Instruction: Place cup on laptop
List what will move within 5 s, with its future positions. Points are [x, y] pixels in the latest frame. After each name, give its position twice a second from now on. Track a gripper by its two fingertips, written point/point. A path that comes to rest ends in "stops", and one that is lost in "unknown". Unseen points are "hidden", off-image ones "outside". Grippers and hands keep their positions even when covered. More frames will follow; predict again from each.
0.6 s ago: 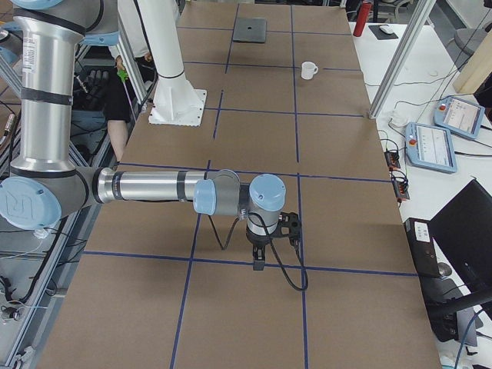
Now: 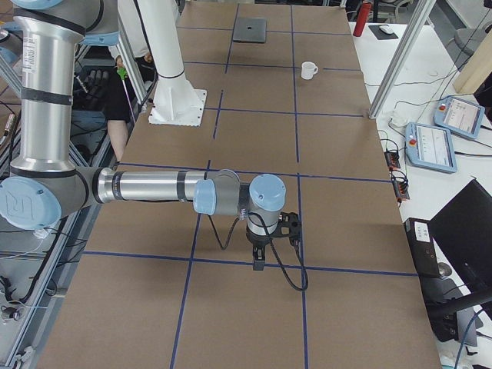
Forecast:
white cup: [309, 70] [309, 70] [309, 70] [309, 70] [309, 70] [309, 69] [310, 64] [312, 59] [302, 44] [285, 20] [274, 17]
right gripper: outside outside [314, 36]/[314, 33] [315, 47]/[315, 43] [316, 61]/[316, 58] [317, 73]/[317, 69] [318, 68]/[318, 64] [319, 62]/[319, 60] [310, 47]/[310, 45] [292, 24]/[292, 22] [281, 21]/[281, 19]

